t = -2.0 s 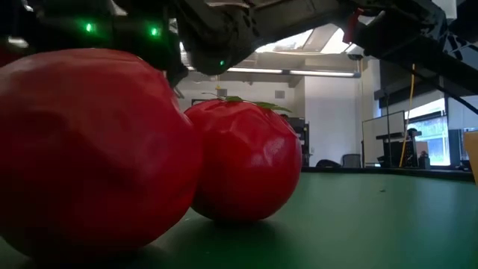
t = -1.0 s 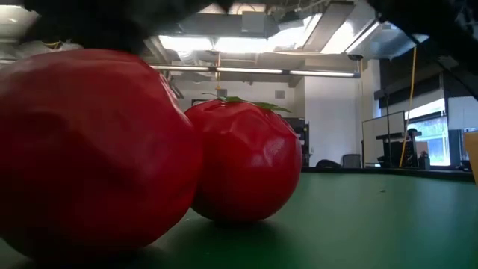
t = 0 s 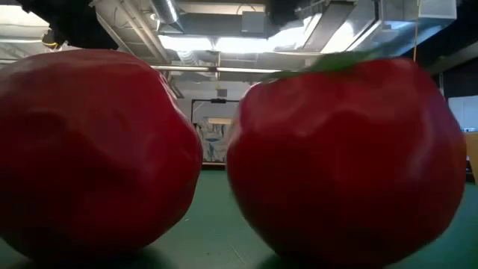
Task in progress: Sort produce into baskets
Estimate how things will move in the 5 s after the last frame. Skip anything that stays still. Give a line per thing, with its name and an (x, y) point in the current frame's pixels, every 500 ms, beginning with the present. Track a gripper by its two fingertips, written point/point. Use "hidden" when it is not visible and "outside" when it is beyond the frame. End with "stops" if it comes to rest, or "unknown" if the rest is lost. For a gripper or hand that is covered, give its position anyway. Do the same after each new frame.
red tomato with green leaves: (346, 164) (353, 161) (345, 161) (312, 164) (315, 163) (317, 162) (181, 69) (69, 2) (31, 19) (0, 49) (0, 54)
robot's right gripper: outside/(276, 30) outside/(282, 30) (433, 78)/(319, 117) (335, 115)/(267, 140) (328, 180)/(266, 168) (332, 192)/(283, 176) (203, 34)/(215, 54) outside/(78, 7) outside/(35, 20) outside outside/(18, 42)

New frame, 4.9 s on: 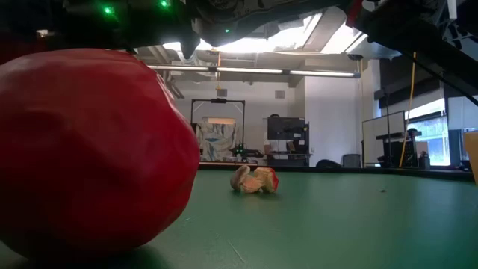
dented red fruit: (83, 154) (83, 154) (83, 154) (83, 154) (83, 154) (90, 154) (102, 154) (113, 154) (97, 158) (104, 123) (9, 10)
robot's left gripper: (113, 53)/(118, 49) (113, 53)/(118, 49) (113, 53)/(118, 49) (112, 53)/(118, 50) (112, 53)/(118, 50) (111, 55)/(117, 52) (107, 60)/(113, 57) stops
robot's right gripper: outside/(17, 42) outside/(30, 49) outside/(2, 25) outside/(33, 66) (13, 16)/(70, 62) outside/(153, 62) outside/(118, 112) (58, 56)/(158, 170) (67, 123)/(150, 193) (92, 101)/(132, 143) outside/(11, 29)

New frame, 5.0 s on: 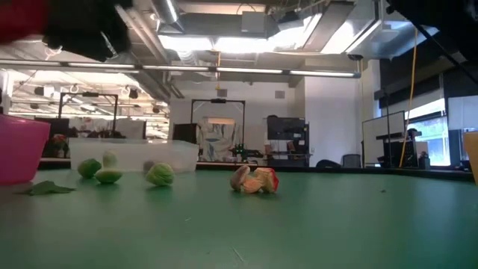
dented red fruit: (9, 10) (0, 31) (5, 47) (7, 50) hidden hidden hidden hidden hidden hidden hidden
robot's right gripper: outside/(11, 29) outside outside/(18, 60) outside/(20, 52) outside/(29, 56) (31, 22)/(75, 49) (76, 108)/(109, 112) (77, 128)/(110, 129) (75, 137)/(110, 139) (76, 145)/(111, 147) (74, 162)/(111, 162)

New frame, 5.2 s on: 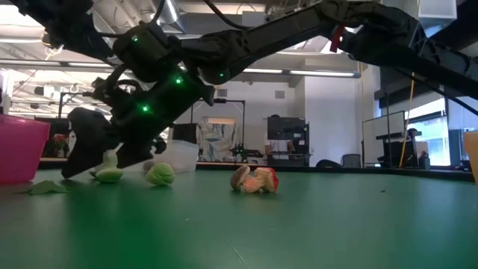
dark green brussels sprout: (99, 169) (101, 168) (108, 169) (112, 169) (126, 171) (144, 171) (148, 172) (149, 172) hidden hidden (151, 114)
robot's right gripper: (74, 166)/(111, 164) (84, 170)/(107, 169) (96, 161)/(108, 160) (107, 152)/(115, 151) (105, 159)/(128, 155) (115, 153)/(138, 152) (139, 160)/(156, 159) (134, 175)/(153, 171) (144, 180)/(151, 178) (148, 160)/(149, 160) (147, 108)/(149, 107)

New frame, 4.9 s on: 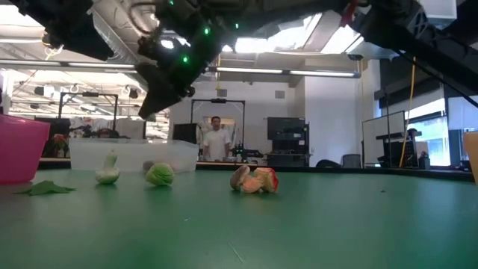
dark green brussels sprout: (151, 114) hidden hidden hidden hidden hidden hidden hidden hidden (166, 164) (166, 164)
light green brussels sprout: (160, 175) (160, 175) (160, 175) (160, 175) (160, 175) (161, 175) (162, 170) (165, 147) (168, 124) (171, 111) (172, 139)
robot's right gripper: (146, 113)/(148, 113) (158, 108)/(164, 110) (155, 92)/(164, 103) (168, 102)/(165, 115) (163, 168)/(167, 168) (162, 177)/(166, 174) (164, 176)/(166, 174) (168, 139)/(171, 139) (155, 104)/(160, 105) (167, 109)/(174, 110) (165, 118)/(176, 120)

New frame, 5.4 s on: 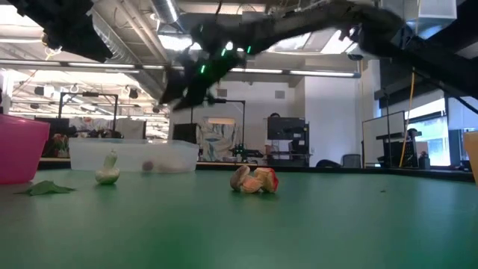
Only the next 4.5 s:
robot's right gripper: (161, 101)/(174, 107) (215, 33)/(221, 44) outside/(289, 10) outside (347, 12)/(344, 36) (313, 74)/(311, 91) (284, 117)/(285, 125) (263, 149)/(268, 150) (254, 153)/(263, 156) (256, 179)/(264, 176)

